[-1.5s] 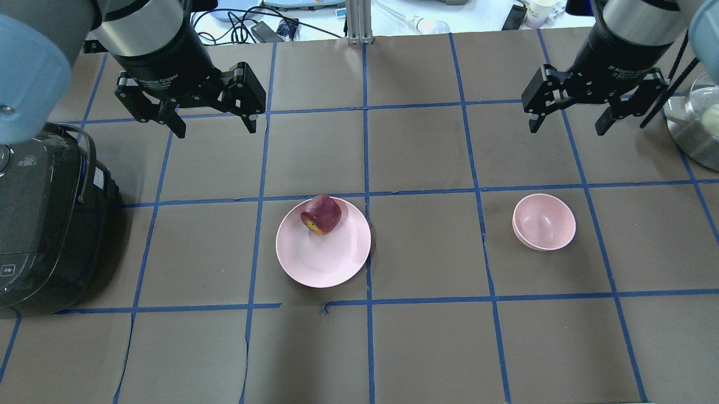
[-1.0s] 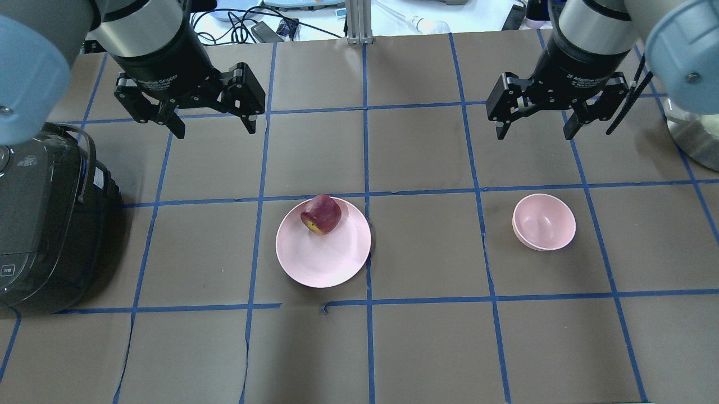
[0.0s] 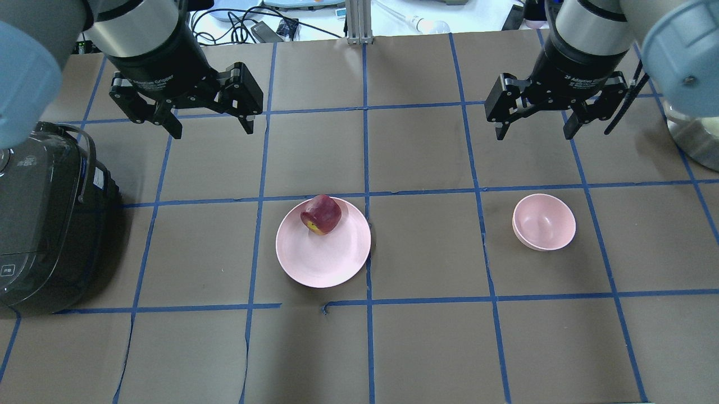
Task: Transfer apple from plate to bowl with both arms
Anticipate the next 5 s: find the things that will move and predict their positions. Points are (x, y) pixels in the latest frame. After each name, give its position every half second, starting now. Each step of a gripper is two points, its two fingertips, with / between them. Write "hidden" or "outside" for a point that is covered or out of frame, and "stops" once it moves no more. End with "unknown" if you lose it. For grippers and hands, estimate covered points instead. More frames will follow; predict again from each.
robot's left gripper: (183, 134)/(248, 128) (183, 140)/(248, 134) (183, 137)/(248, 131) (183, 137)/(248, 131) (182, 137)/(248, 131) (182, 137)/(248, 131) (182, 137)/(248, 131) (182, 137)/(248, 131) (182, 137)/(247, 131) (213, 150)/(271, 145) (272, 182)/(319, 183)
robot's right gripper: (501, 135)/(563, 135) (501, 134)/(563, 134) (501, 135)/(563, 135) (502, 135)/(563, 135) (502, 135)/(563, 135) (502, 136)/(564, 135) (502, 135)/(564, 135) (502, 136)/(564, 135) (519, 138)/(578, 136) (570, 163)/(621, 164) (560, 195)/(603, 197)

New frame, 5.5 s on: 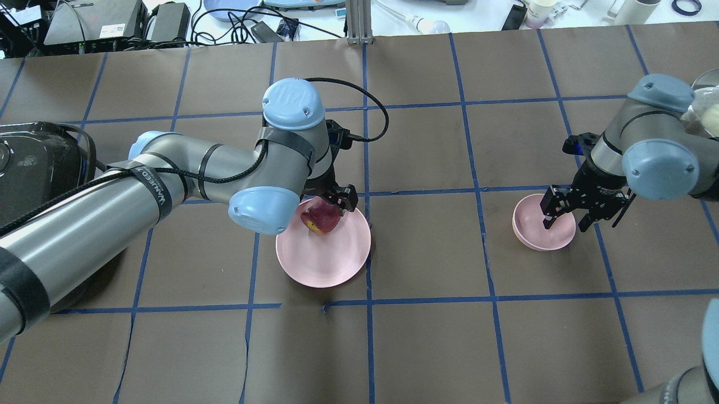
red apple: (321, 214) (322, 216) (323, 213) (318, 195) (316, 186) (339, 190) (379, 201) (419, 212) (431, 220) stops
small pink bowl: (544, 222) (541, 220) (533, 211) (468, 207) (433, 214) (425, 219) stops
robot's left gripper: (302, 199)/(341, 211) (307, 209)/(339, 229) (310, 208)/(339, 226) (305, 192)/(336, 207) (297, 186)/(334, 187) (304, 190)/(342, 186) (357, 199)/(395, 188) (404, 219)/(440, 205) (412, 226)/(446, 213) (410, 228)/(444, 216) (405, 224)/(446, 211)
robot's right gripper: (546, 224)/(582, 227) (559, 233)/(564, 233) (555, 219)/(558, 220) (491, 209)/(494, 210) (452, 225)/(454, 225) (441, 220)/(457, 223) (475, 177)/(517, 184) (525, 170)/(572, 175) (531, 173)/(579, 178) (538, 155)/(588, 160) (548, 139)/(601, 144)

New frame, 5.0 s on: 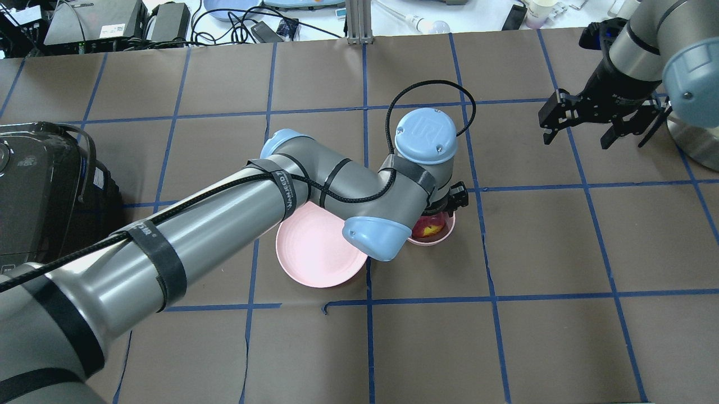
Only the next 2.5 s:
robot's left gripper: (405, 225)/(447, 212) (390, 199)/(439, 189) (356, 189)/(419, 184) (259, 144)/(323, 140) (172, 118)/(237, 115) (165, 122)/(230, 119)
robot's right gripper: (548, 140)/(600, 145) (560, 114)/(618, 121) (528, 107)/(589, 111) (510, 109)/(571, 114) (487, 116)/(547, 120) (491, 123)/(552, 130)

